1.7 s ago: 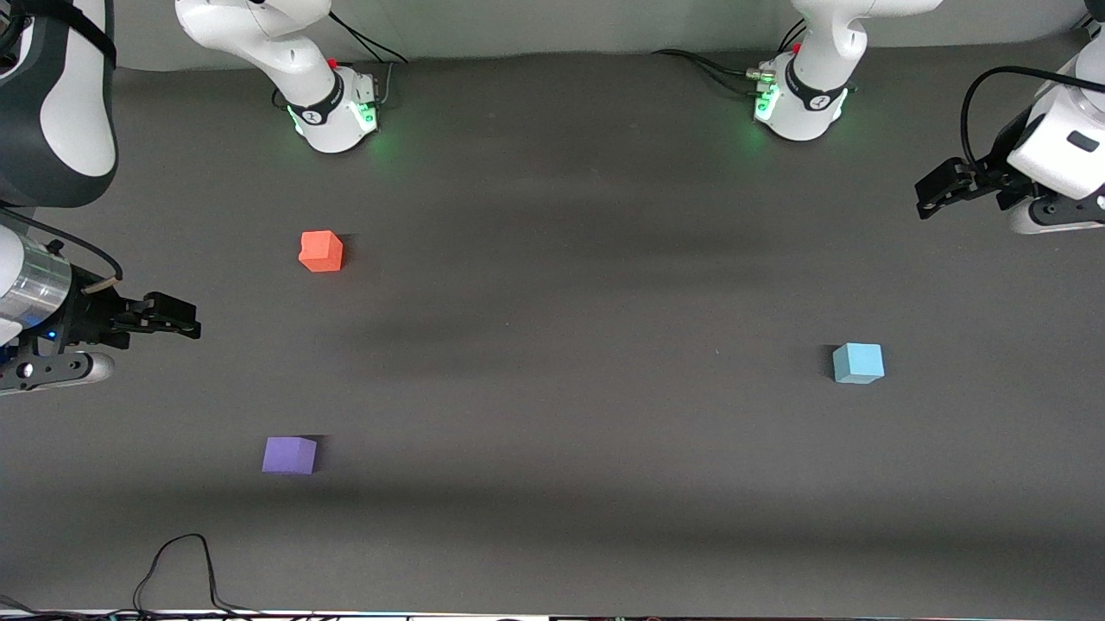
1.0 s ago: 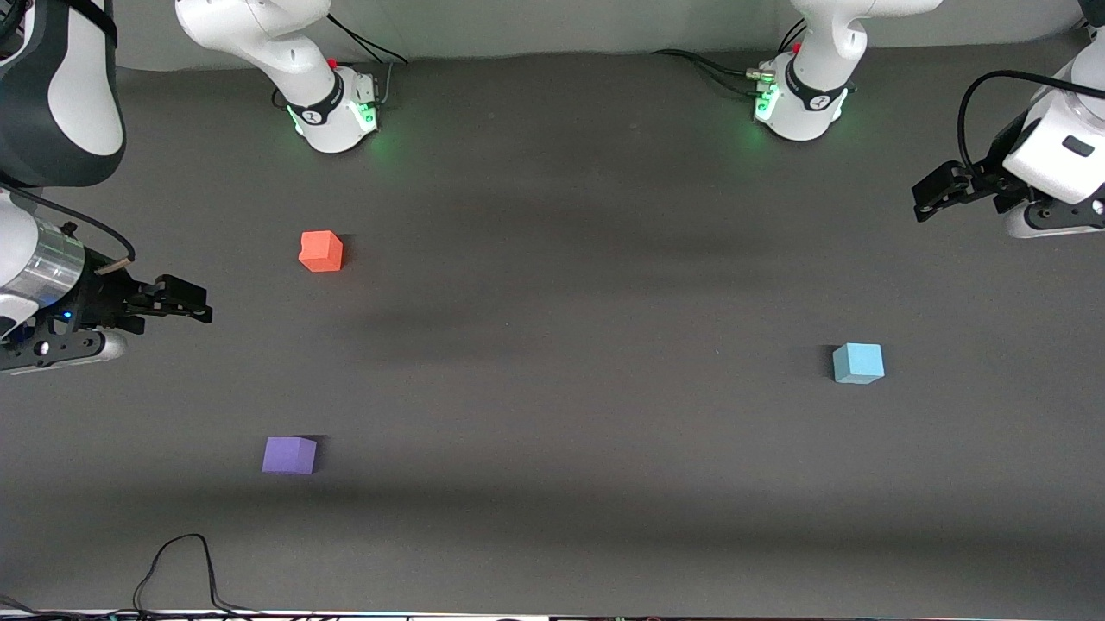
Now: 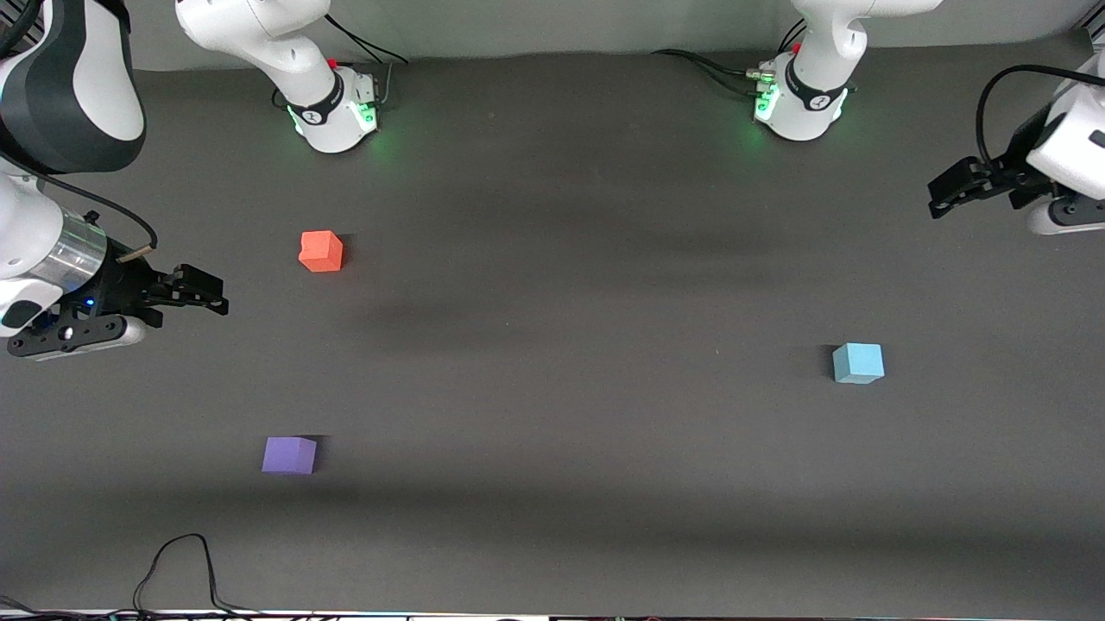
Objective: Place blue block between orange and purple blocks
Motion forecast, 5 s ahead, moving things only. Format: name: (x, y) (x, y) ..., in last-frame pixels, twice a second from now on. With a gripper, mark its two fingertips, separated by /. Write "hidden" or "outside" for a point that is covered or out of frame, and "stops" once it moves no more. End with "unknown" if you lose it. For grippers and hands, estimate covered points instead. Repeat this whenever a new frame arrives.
light blue block: (858, 362) (858, 362) (858, 362) (858, 362) (858, 362) (866, 357) (912, 318) (920, 266) (764, 251) (613, 252) hidden
robot's left gripper: (936, 212)/(1011, 203) (946, 285)/(1016, 279) (884, 348)/(941, 343) (847, 352)/(897, 350) (830, 364)/(877, 367) (834, 368)/(868, 369) (885, 333)/(917, 333) (945, 258)/(984, 258) (711, 259)/(750, 254) (557, 277)/(592, 270) (519, 305)/(547, 298)

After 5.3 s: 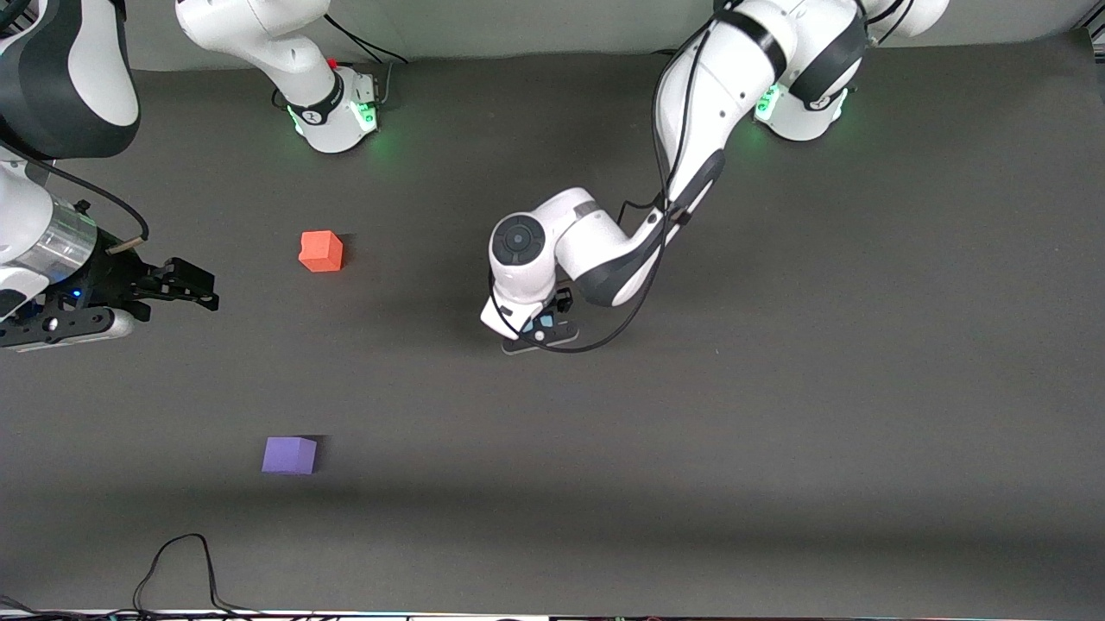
robot's left gripper: (520, 322)/(547, 315) (517, 330)/(551, 322) (544, 340)/(593, 325) (709, 336)/(773, 321) (864, 312)/(937, 300) (936, 278)/(1009, 268) (944, 266)/(1018, 257) (954, 267)/(1027, 257) (974, 268)/(1048, 255) (993, 262)/(1068, 249) (996, 256)/(1070, 244)
robot's right gripper: (151, 314)/(214, 304) (151, 313)/(214, 304) (169, 312)/(229, 302) (260, 319)/(316, 308) (403, 324)/(456, 318) (478, 312)/(527, 306) (485, 314)/(533, 310) (503, 313)/(549, 307) (503, 318)/(548, 312) (511, 323)/(548, 319) (517, 327)/(544, 324)

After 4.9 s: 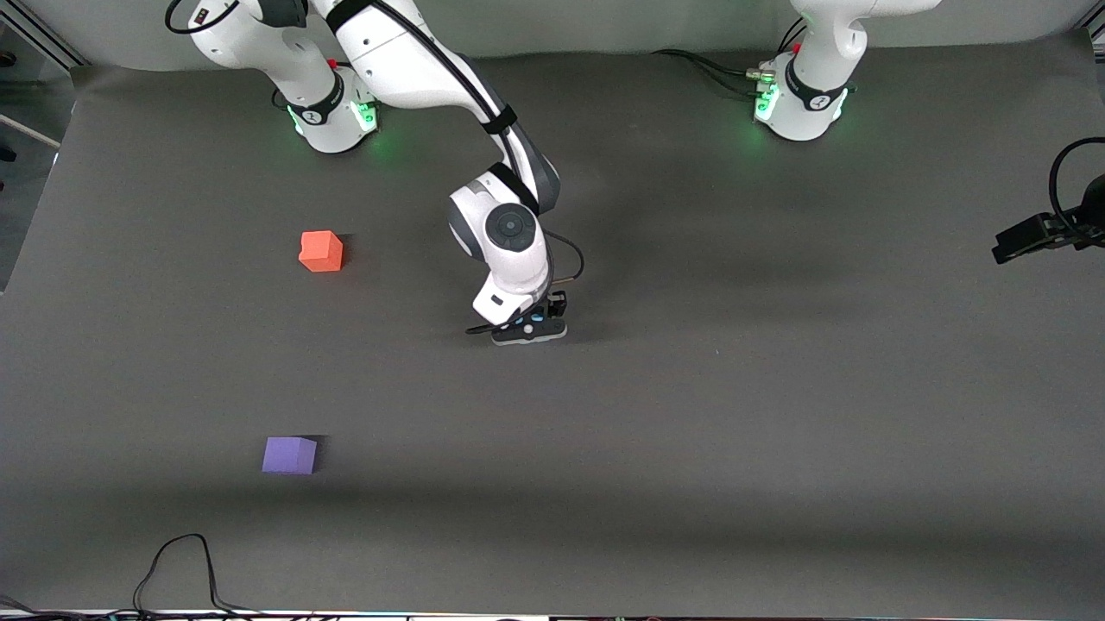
light blue block: hidden (478, 336) (338, 355) (243, 358) (275, 350) (295, 348) (304, 347) stops
robot's left gripper: (999, 256)/(1073, 244) (989, 270)/(1064, 259) (975, 279)/(1053, 272) (981, 278)/(1060, 269) (981, 275)/(1059, 268) (978, 274)/(1057, 267) stops
robot's right gripper: (516, 325)/(543, 322) (484, 345)/(515, 344) (321, 353)/(357, 356) (227, 360)/(260, 360) (267, 346)/(295, 347) (284, 346)/(309, 345) (293, 348)/(319, 346) (281, 353)/(324, 350) (234, 355)/(277, 354) (210, 346)/(251, 344) (176, 326)/(216, 331)

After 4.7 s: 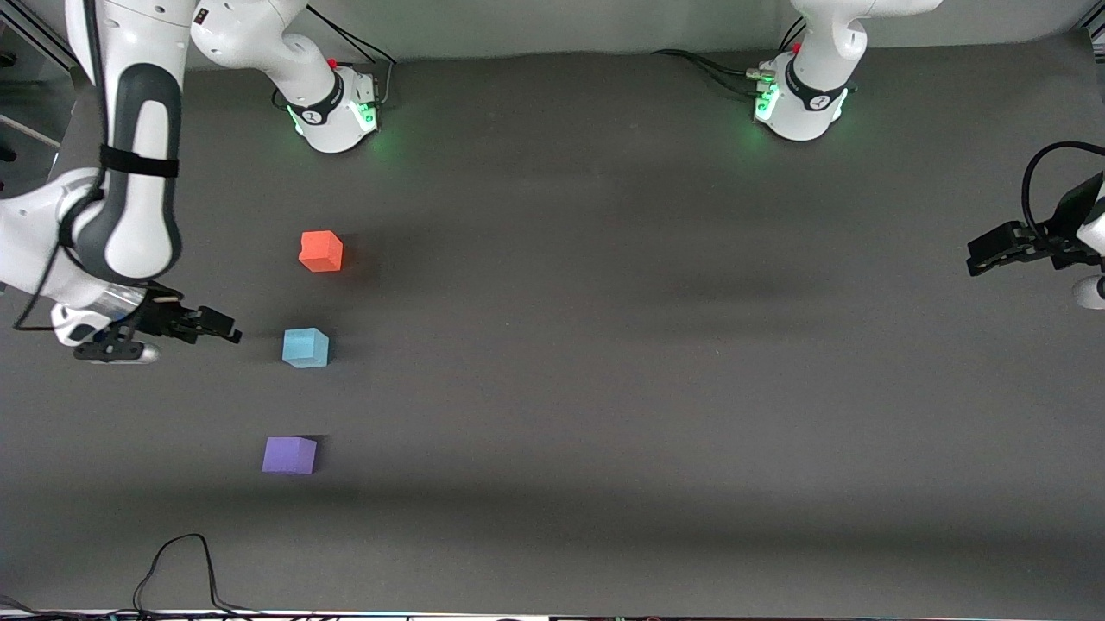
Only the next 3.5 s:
robot's right gripper: (197, 338)/(237, 337) (168, 321)/(209, 330) (130, 310)/(172, 320) (131, 281)/(182, 291) (148, 242)/(200, 252) (139, 218)/(193, 227) (152, 221)/(211, 223) (149, 218)/(207, 221)

